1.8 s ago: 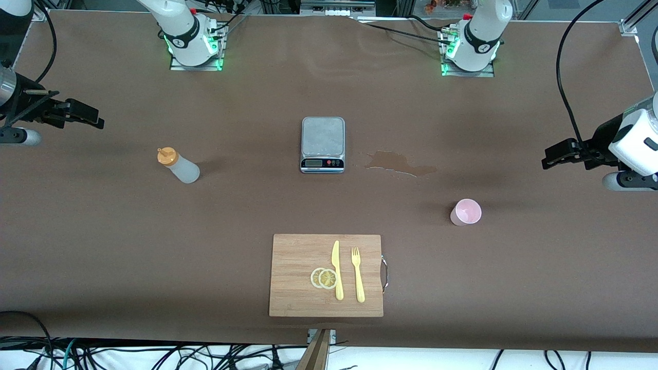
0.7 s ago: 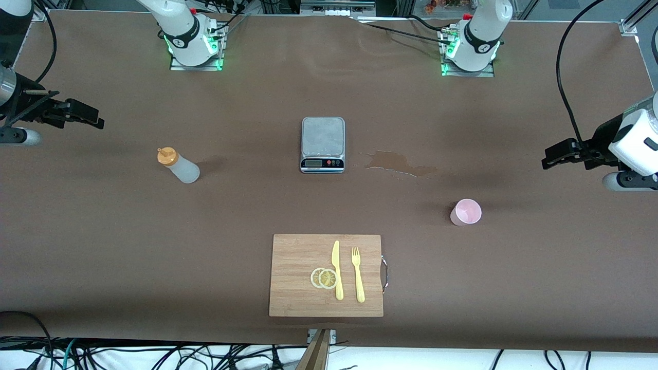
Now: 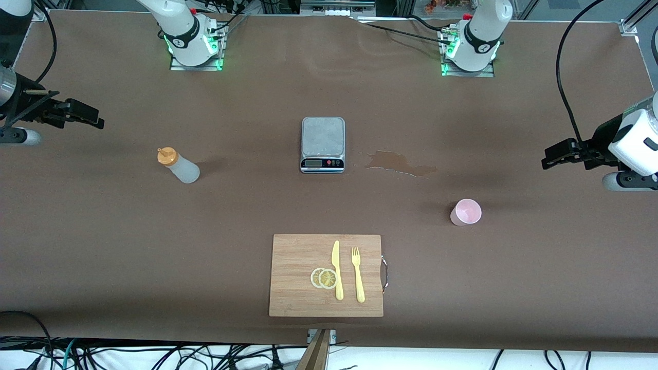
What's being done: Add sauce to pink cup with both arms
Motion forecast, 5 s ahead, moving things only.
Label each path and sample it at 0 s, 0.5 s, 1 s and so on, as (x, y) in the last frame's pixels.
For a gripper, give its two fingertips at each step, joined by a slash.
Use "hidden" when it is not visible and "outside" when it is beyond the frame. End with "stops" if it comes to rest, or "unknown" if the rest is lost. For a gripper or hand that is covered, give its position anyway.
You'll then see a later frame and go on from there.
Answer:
pink cup: (466, 213) (466, 213) (466, 213) (466, 213) (466, 213) (466, 213) (466, 213) (466, 213) (466, 213) (464, 212) (435, 205)
robot's left gripper: (544, 165)/(583, 165) (547, 165)/(586, 165) (539, 167)/(577, 167) (510, 182)/(544, 183) (488, 204)/(518, 204) (474, 214)/(503, 215) (473, 214)/(501, 214) (472, 212)/(494, 212) (474, 211)/(482, 212) (477, 212)/(478, 212) (447, 204)/(448, 204)

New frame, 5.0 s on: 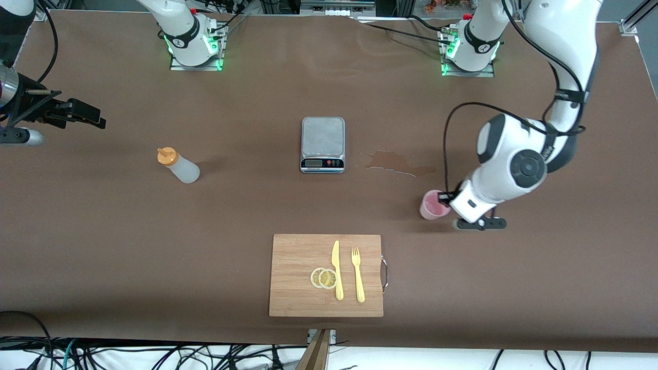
pink cup: (435, 205) (392, 181) (348, 157) (324, 142) (323, 138) (322, 135) stops
robot's left gripper: (447, 204)/(448, 204) (394, 177)/(395, 177) (349, 148)/(350, 148) (334, 136)/(335, 136) (333, 132)/(334, 132) (331, 128)/(332, 128) (325, 130)/(337, 129) (331, 133)/(362, 129) (402, 157)/(437, 150) (516, 169)/(553, 166) (549, 161)/(587, 162)
robot's right gripper: (66, 125)/(102, 125) (67, 125)/(103, 125) (67, 125)/(103, 125) (67, 125)/(103, 125) (67, 125)/(104, 125) (67, 125)/(104, 125) (67, 125)/(104, 125) (68, 125)/(105, 125) (68, 131)/(104, 122) (70, 151)/(89, 127) (100, 173)/(105, 143)

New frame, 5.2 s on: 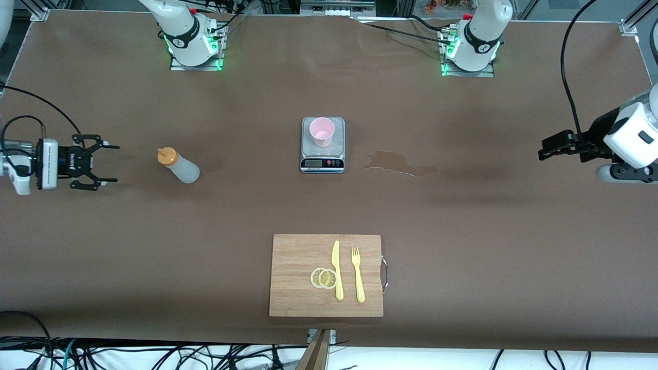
sauce bottle with orange cap: (179, 165) (179, 165) (179, 165) (179, 166) (180, 171) (195, 172) (225, 159) (252, 141) (266, 129) (275, 123) (278, 118)
robot's right gripper: (117, 178)/(119, 148) (151, 178)/(149, 150) (173, 179)/(171, 154) (184, 173)/(182, 156) (183, 175)/(181, 161) (201, 180)/(198, 166) (232, 163)/(229, 152) (257, 148)/(255, 137) (269, 135)/(269, 125) (275, 131)/(275, 122) (278, 125)/(279, 117)

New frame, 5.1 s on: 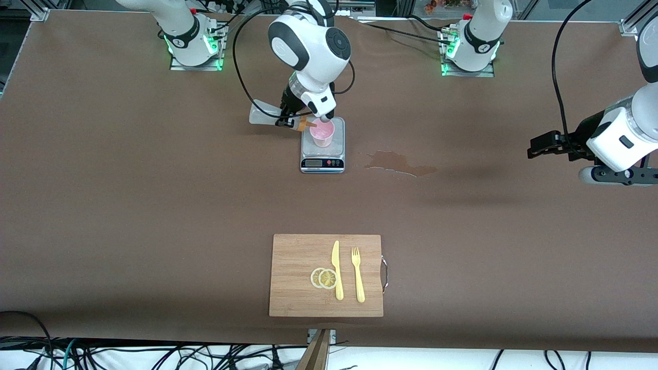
sauce bottle with orange cap: (279, 117) (278, 115) (277, 113) (266, 117) (252, 125) (226, 135) (196, 146) (187, 157) (190, 163) stops
robot's right gripper: (278, 125)/(279, 116) (276, 125)/(277, 116) (279, 119)/(280, 110) (269, 122)/(270, 113) (259, 134)/(259, 124) (225, 144)/(225, 133) (192, 150)/(191, 139) (192, 159)/(190, 150) (195, 166)/(194, 157) (190, 174)/(186, 150) (150, 176)/(144, 149)

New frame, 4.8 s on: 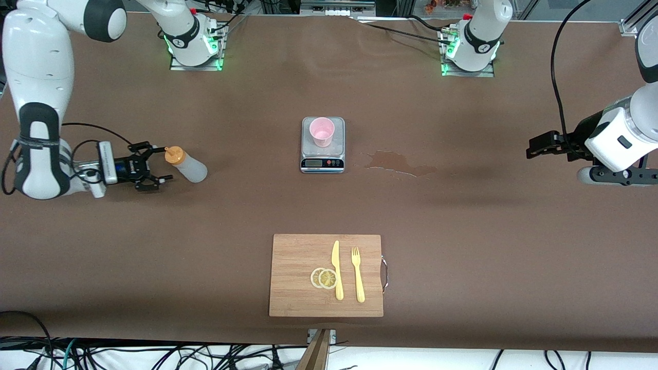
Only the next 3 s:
robot's right gripper: (171, 175)/(166, 149) (129, 175)/(123, 146) (104, 175)/(101, 146) (82, 154)/(97, 131) (62, 133)/(97, 124) (73, 136)/(110, 132) (63, 125)/(100, 124)

